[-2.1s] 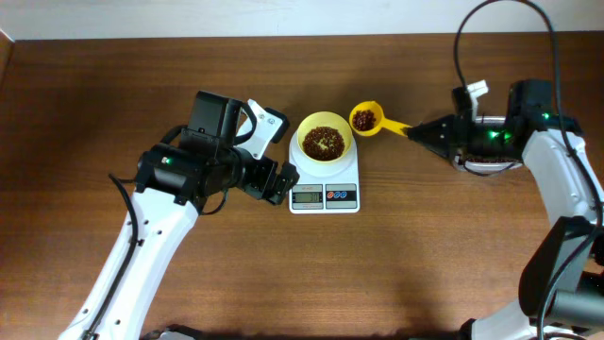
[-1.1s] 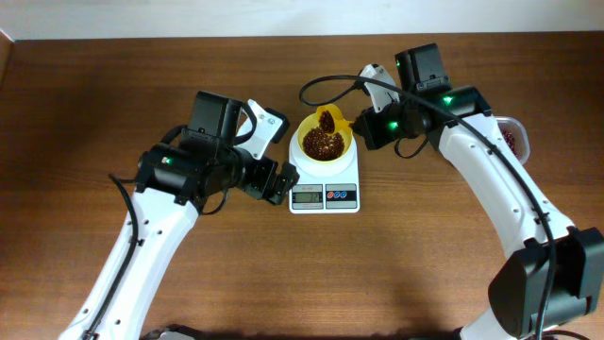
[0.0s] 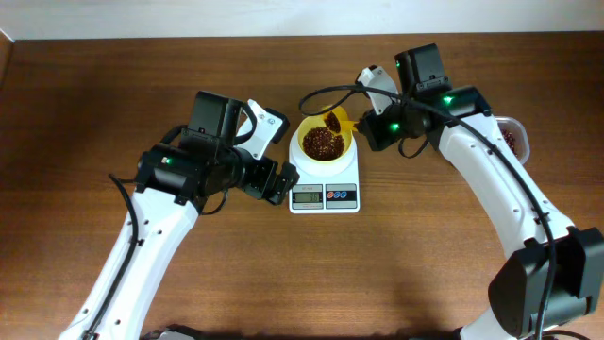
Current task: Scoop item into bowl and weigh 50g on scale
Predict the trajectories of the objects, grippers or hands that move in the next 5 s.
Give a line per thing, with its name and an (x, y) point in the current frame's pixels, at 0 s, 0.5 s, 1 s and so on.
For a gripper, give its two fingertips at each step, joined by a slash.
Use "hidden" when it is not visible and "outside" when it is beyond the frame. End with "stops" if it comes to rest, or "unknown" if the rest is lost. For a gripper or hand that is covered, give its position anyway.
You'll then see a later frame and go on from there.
yellow measuring scoop: (341, 122) (336, 121) (335, 119) (334, 116) (333, 114) (333, 114) (339, 107) (375, 80) (440, 63) (491, 110) (509, 131)
robot's right gripper: (360, 127)/(361, 127) (357, 128)/(357, 128) (356, 127)/(356, 127) (355, 125)/(355, 124) (355, 124)/(355, 124) (354, 122)/(355, 122) (354, 122)/(354, 122) (413, 85)/(413, 85) (470, 78)/(470, 79) (510, 125)/(510, 125) (521, 139)/(521, 139)

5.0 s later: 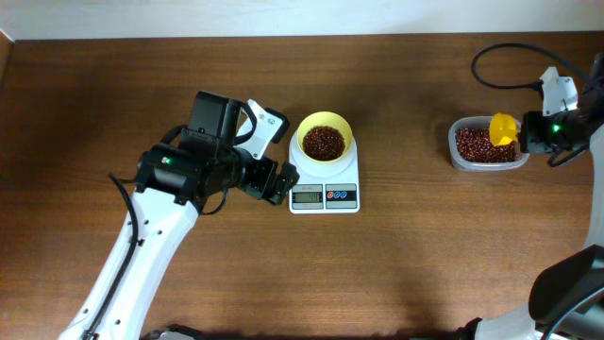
yellow measuring scoop: (510, 131) (491, 139) (486, 144) (482, 141) (490, 122) (409, 102) (340, 106) (338, 120) (338, 118) (395, 107) (509, 98)
robot's right gripper: (520, 138)/(520, 138) (500, 145)/(500, 145) (489, 152)/(489, 152) (497, 144)/(497, 144) (529, 144)/(529, 144) (433, 98)/(433, 98) (357, 115)/(357, 115) (356, 127)/(356, 127) (352, 127)/(353, 127) (407, 97)/(407, 97) (540, 119)/(540, 119)

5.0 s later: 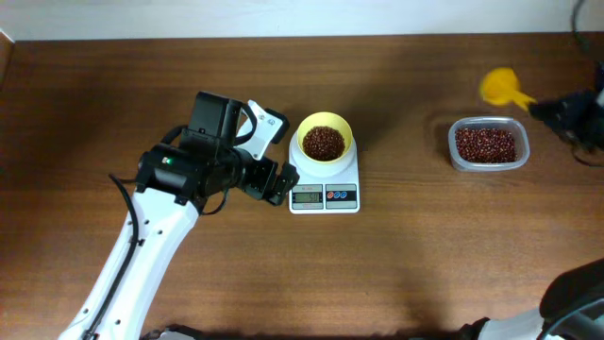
yellow measuring scoop: (507, 91) (513, 138) (511, 149) (513, 155) stops
robot's right gripper: (534, 110)/(534, 110) (521, 139)/(521, 139) (517, 148)/(518, 149) (507, 141)/(540, 170) (514, 158)/(555, 184) (533, 156)/(579, 181) (557, 174)/outside (552, 175)/(601, 213) (524, 116)/(582, 137) (519, 87)/(587, 93) (488, 115)/(555, 114)

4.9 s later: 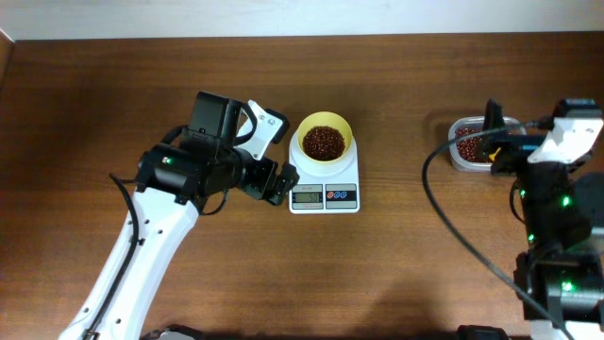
robot's right gripper: (492, 102)/(558, 102) (471, 156)/(535, 152) (473, 171)/(538, 167) (474, 175)/(541, 171) (468, 190)/(531, 187) (458, 193)/(517, 189) (439, 206)/(490, 203) stops

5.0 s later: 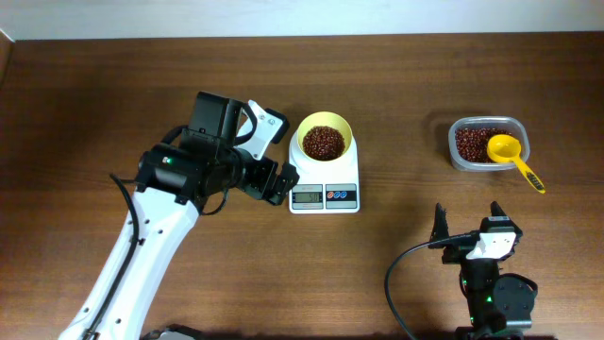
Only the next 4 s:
robot's left gripper: (257, 158)/(298, 180) (260, 144)/(301, 167) (216, 93)/(266, 115) (168, 189)/(222, 197) (162, 206)/(214, 207) (155, 210)/(206, 205) stops

